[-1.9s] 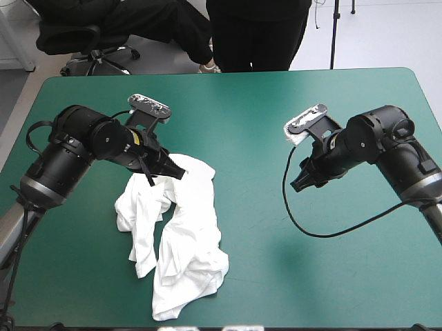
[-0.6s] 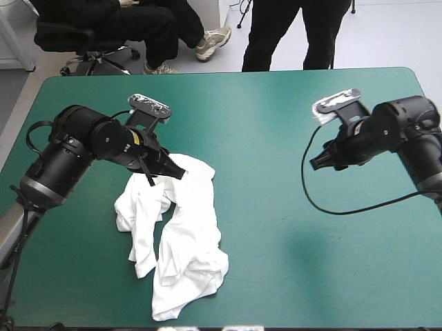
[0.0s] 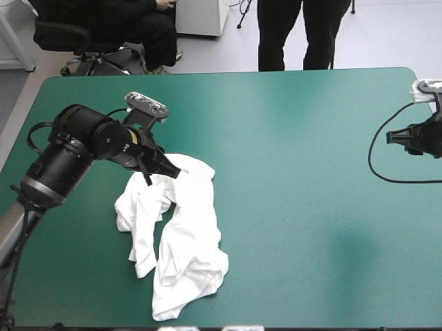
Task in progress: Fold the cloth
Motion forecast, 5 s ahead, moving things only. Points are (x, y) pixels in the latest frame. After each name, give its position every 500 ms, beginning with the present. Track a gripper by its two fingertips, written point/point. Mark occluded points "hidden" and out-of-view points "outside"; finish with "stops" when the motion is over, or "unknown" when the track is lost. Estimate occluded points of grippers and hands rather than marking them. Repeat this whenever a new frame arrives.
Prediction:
white T-shirt: (177, 233) (177, 233) (177, 233) (184, 227) (194, 223) (207, 221) (218, 220) stops
left gripper: (162, 158)/(152, 173) (186, 167)/(173, 184) (201, 187)/(194, 200) (215, 188)/(211, 195) (230, 189)/(227, 192) (249, 195)/(247, 198) (264, 193)/(257, 199) (227, 152)/(212, 172) (176, 161)/(162, 181) (174, 170)/(163, 187) (180, 180)/(172, 196)
right gripper: (410, 128)/(413, 153) (408, 124)/(410, 150) (407, 124)/(410, 150) (405, 123)/(407, 148) (403, 122)/(405, 148) (403, 122)/(405, 148) (403, 122)/(405, 148) (397, 123)/(400, 148) (373, 127)/(380, 152) (366, 128)/(374, 153) (355, 132)/(365, 157)

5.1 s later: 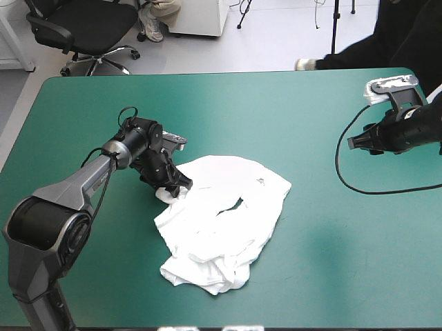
white T-shirt: (220, 219) (220, 219) (220, 219) (220, 219) (219, 218) (218, 214) (221, 187) (224, 160) (229, 150) (239, 183) (240, 199)
left gripper: (181, 182)/(174, 197) (174, 189)/(171, 194) (172, 190)/(170, 194) (171, 192)/(168, 195) (170, 191)/(168, 195) (166, 169)/(164, 173) (125, 146)/(124, 150) (85, 122)/(84, 127) (65, 111)/(65, 116) (97, 130)/(96, 134) (128, 138)/(126, 142)
right gripper: (353, 133)/(363, 158) (353, 133)/(363, 158) (306, 158)/(319, 178) (283, 172)/(291, 188) (277, 188)/(279, 192) (284, 176)/(287, 180) (321, 135)/(323, 139) (357, 94)/(358, 99) (374, 71)/(375, 77) (344, 92)/(346, 98) (310, 107)/(313, 112)

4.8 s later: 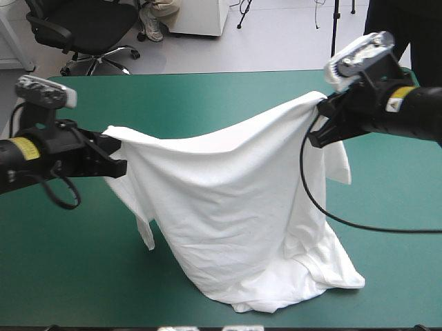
white T-shirt: (242, 200) (237, 198) (233, 197) stops
left gripper: (121, 141)/(119, 146) (142, 131)/(140, 135) (157, 124)/(155, 129) (149, 125)/(143, 138) (140, 126)/(132, 147) (136, 160)/(128, 182) (147, 189)/(142, 207) (153, 201)/(151, 210) (153, 206)/(151, 210) stops
right gripper: (318, 105)/(320, 110) (296, 112)/(298, 116) (282, 117)/(285, 122) (303, 112)/(309, 125) (325, 108)/(333, 129) (338, 144)/(349, 170) (343, 171)/(357, 197) (347, 181)/(362, 207) (345, 220)/(359, 245) (338, 244)/(351, 267) (335, 253)/(342, 265)

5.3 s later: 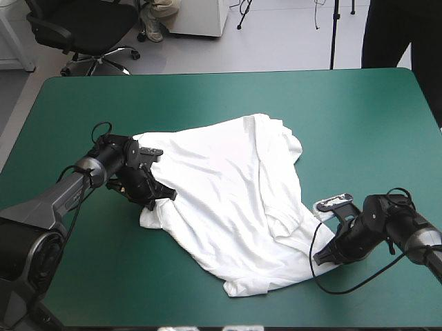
white T-shirt: (233, 200) (235, 172) (236, 144) (235, 134) (226, 179) (226, 202) (231, 202) stops
left gripper: (153, 206)/(151, 210) (117, 147)/(116, 152) (81, 88)/(81, 94) (56, 50)/(57, 57) (67, 79)/(69, 86) (108, 101)/(108, 106) (162, 110)/(159, 116) (169, 105)/(162, 123) (146, 120)/(136, 143) (126, 179)/(116, 201) (128, 198)/(122, 218)
right gripper: (334, 259)/(337, 263) (356, 167)/(358, 172) (378, 76)/(380, 82) (390, 17)/(390, 23) (367, 60)/(368, 66) (331, 92)/(332, 97) (295, 103)/(298, 110) (301, 90)/(306, 108) (320, 91)/(329, 114) (343, 136)/(355, 164) (349, 159)/(361, 188)

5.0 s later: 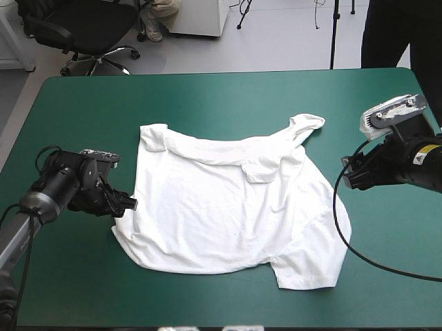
white T-shirt: (231, 205) (231, 205) (231, 205) (231, 205) (231, 205) (231, 204) (230, 175) (235, 160) (244, 191) (245, 227) (234, 218)
left gripper: (127, 197)/(121, 217) (134, 211)/(132, 224) (134, 219)/(132, 223) (134, 219)/(132, 223) (134, 219)/(132, 223) (129, 211)/(127, 215) (110, 151)/(108, 156) (63, 87)/(63, 92) (4, 99)/(4, 105) (23, 103)/(24, 110) (109, 147)/(107, 152)
right gripper: (349, 159)/(361, 188) (353, 166)/(365, 195) (351, 182)/(362, 208) (333, 200)/(342, 222) (329, 209)/(336, 226) (333, 206)/(336, 212) (346, 135)/(348, 140) (384, 53)/(384, 60) (438, 58)/(438, 65) (439, 12)/(441, 19) (309, 57)/(310, 62)

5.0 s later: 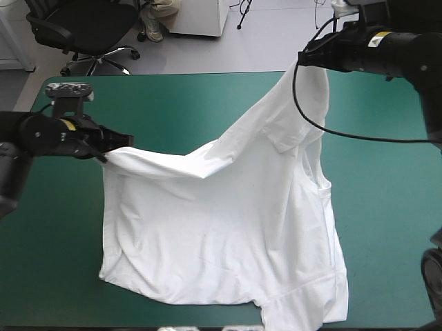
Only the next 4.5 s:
white T-shirt: (233, 217) (231, 217) (231, 218) (231, 218) (231, 218) (231, 218) (231, 218) (231, 218) (238, 214) (264, 197)
left gripper: (113, 149)/(110, 153) (137, 137)/(134, 141) (147, 133)/(145, 136) (156, 118)/(152, 136) (123, 86)/(118, 108) (94, 89)/(89, 119) (95, 94)/(90, 125) (96, 100)/(91, 130) (96, 106)/(90, 135) (97, 106)/(90, 137)
right gripper: (304, 59)/(305, 63) (291, 81)/(292, 84) (290, 97)/(291, 100) (289, 90)/(293, 107) (323, 86)/(331, 109) (326, 187)/(338, 210) (311, 189)/(319, 208) (312, 194)/(317, 209) (334, 194)/(336, 198) (396, 160)/(398, 164)

